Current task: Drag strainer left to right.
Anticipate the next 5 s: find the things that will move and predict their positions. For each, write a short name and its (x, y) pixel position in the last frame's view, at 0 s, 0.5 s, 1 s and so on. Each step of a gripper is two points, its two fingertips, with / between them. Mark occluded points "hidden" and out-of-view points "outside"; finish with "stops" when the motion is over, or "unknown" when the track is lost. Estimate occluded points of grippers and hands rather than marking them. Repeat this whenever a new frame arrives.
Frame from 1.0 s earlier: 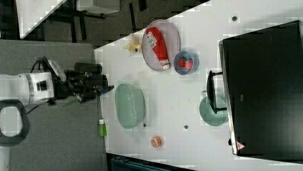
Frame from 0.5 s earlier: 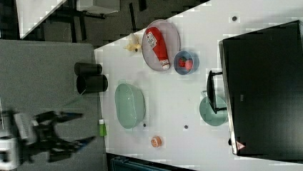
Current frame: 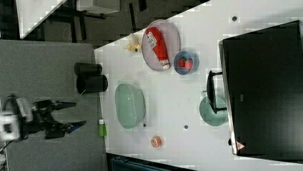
green oval strainer: (130, 105) (130, 105) (130, 105) (130, 105) (130, 105) (131, 104) (133, 104) (138, 104) (145, 104) (155, 102) (166, 101)
black robot gripper: (76, 104)/(86, 122) (87, 109)/(94, 126) (99, 113)/(102, 129) (119, 104)/(122, 122) (133, 98)/(136, 116) (135, 97)/(137, 115) (136, 95)/(138, 114) (142, 95)/(144, 115) (150, 94)/(152, 115) (161, 91)/(163, 113) (173, 88)/(175, 111)

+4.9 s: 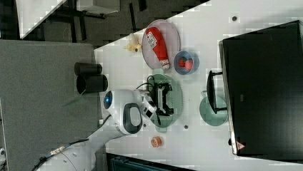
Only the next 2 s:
green oval strainer: (165, 101) (169, 101) (174, 102) stops
black robot gripper: (172, 88)/(173, 111) (178, 89)/(179, 111) (179, 89)/(180, 112) (130, 96)/(136, 118) (88, 102)/(99, 123)

